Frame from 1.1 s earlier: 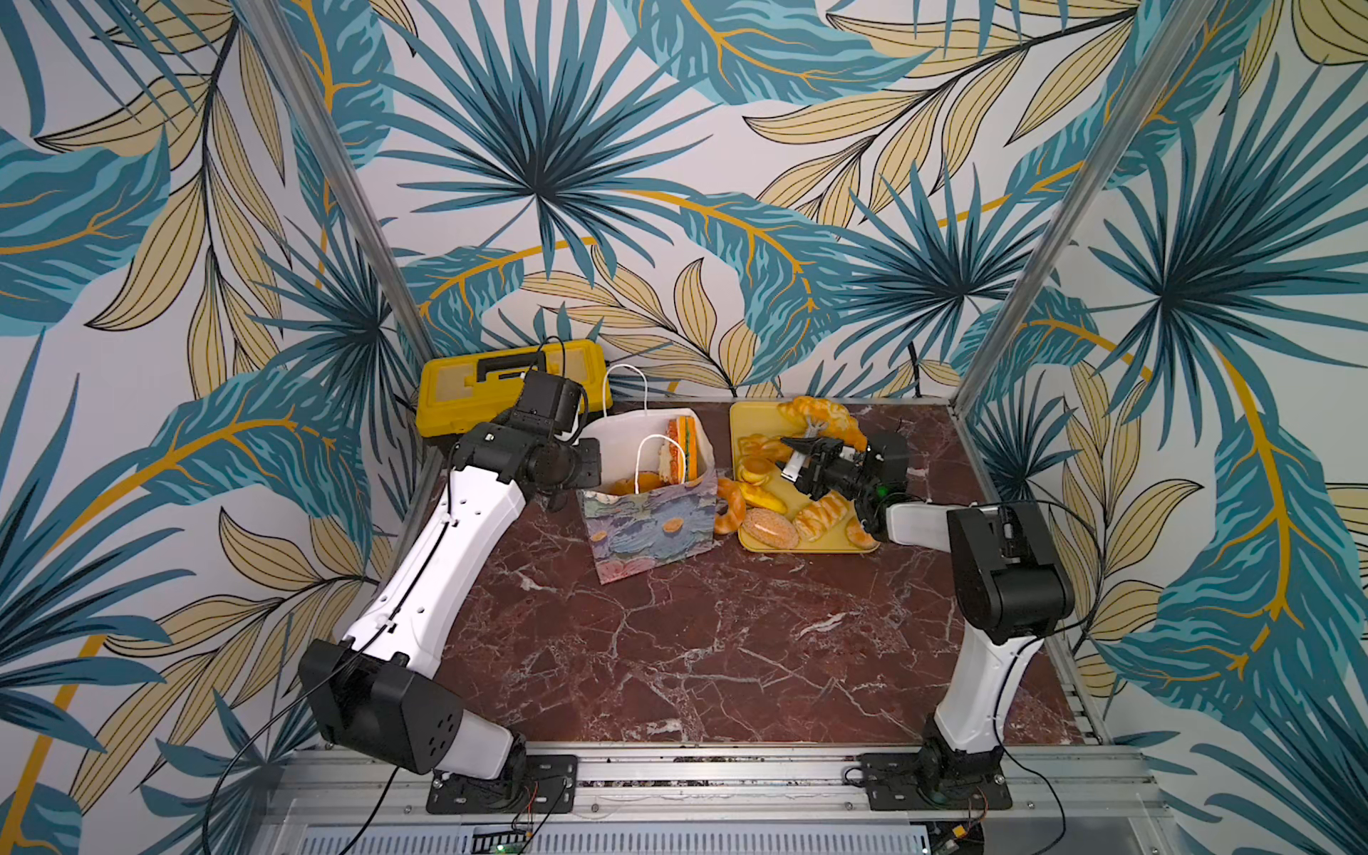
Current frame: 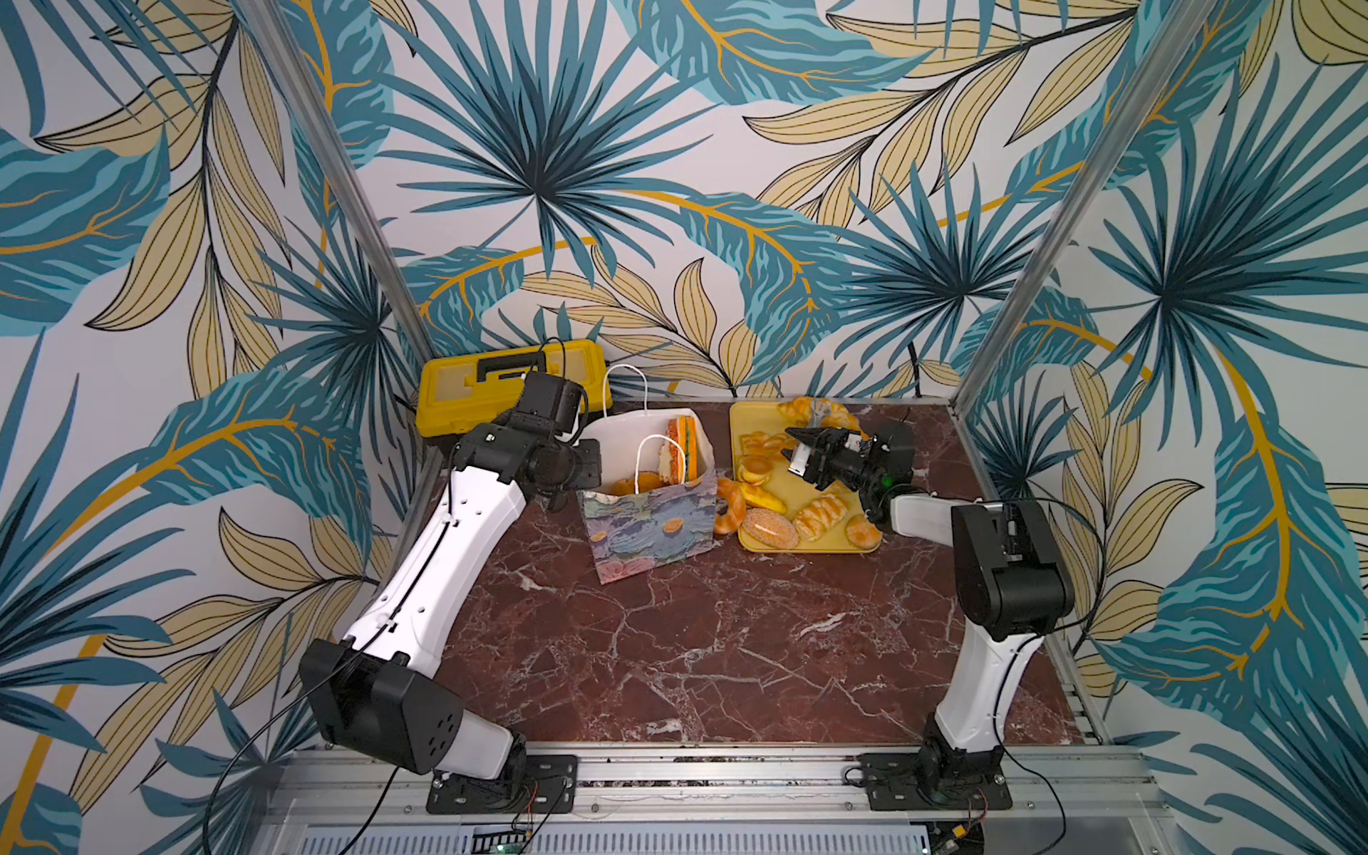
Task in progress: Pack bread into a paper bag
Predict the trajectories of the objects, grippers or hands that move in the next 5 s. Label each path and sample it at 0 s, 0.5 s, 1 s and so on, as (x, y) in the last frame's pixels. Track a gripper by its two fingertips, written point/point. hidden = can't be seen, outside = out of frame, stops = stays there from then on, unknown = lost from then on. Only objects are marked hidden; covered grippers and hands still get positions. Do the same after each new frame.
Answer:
golden croissant bread: (821, 417) (822, 417) (824, 417) (824, 413) (807, 381) (774, 356) (707, 394) (677, 420) (655, 447) (633, 482) (628, 485)
metal tongs with white handles: (806, 445) (806, 448) (805, 450) (807, 450) (808, 446) (799, 454) (768, 504) (750, 511) (748, 512) (761, 494) (789, 464)
robot's right gripper: (790, 429)/(786, 447) (791, 432)/(787, 450) (789, 436)/(787, 447) (790, 440)/(789, 449) (803, 429)/(803, 438) (780, 464)/(784, 467) (749, 530)/(756, 527) (735, 537)/(743, 533) (733, 537)/(747, 529) (739, 527)/(753, 519) (777, 484)/(787, 480)

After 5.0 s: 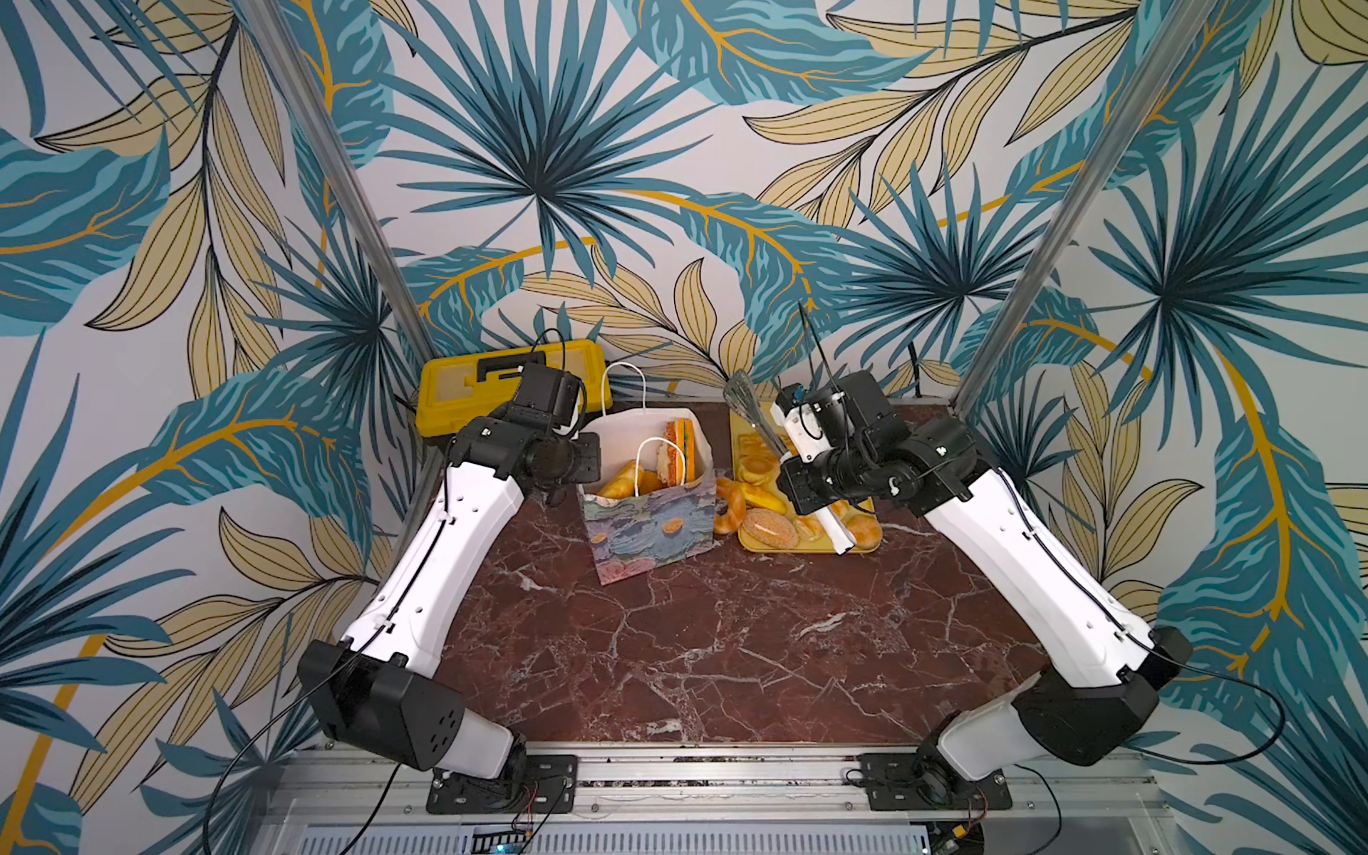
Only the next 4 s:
metal tongs with white handles: (789, 464) (815, 528) (811, 555) (804, 569) stops
robot's left gripper: (573, 463)/(591, 462) (562, 456)/(586, 455) (517, 481)/(552, 477) (508, 489)/(543, 484) (503, 487)/(542, 480) (483, 502)/(548, 490) (479, 549)/(540, 538) (498, 534)/(555, 529) (515, 506)/(569, 506)
robot's right gripper: (777, 484)/(787, 480) (816, 552)/(824, 549) (807, 571)/(815, 568) (794, 590)/(816, 583) (789, 580)/(820, 571) (815, 472)/(876, 467) (868, 511)/(923, 520) (867, 504)/(919, 509) (861, 504)/(913, 507)

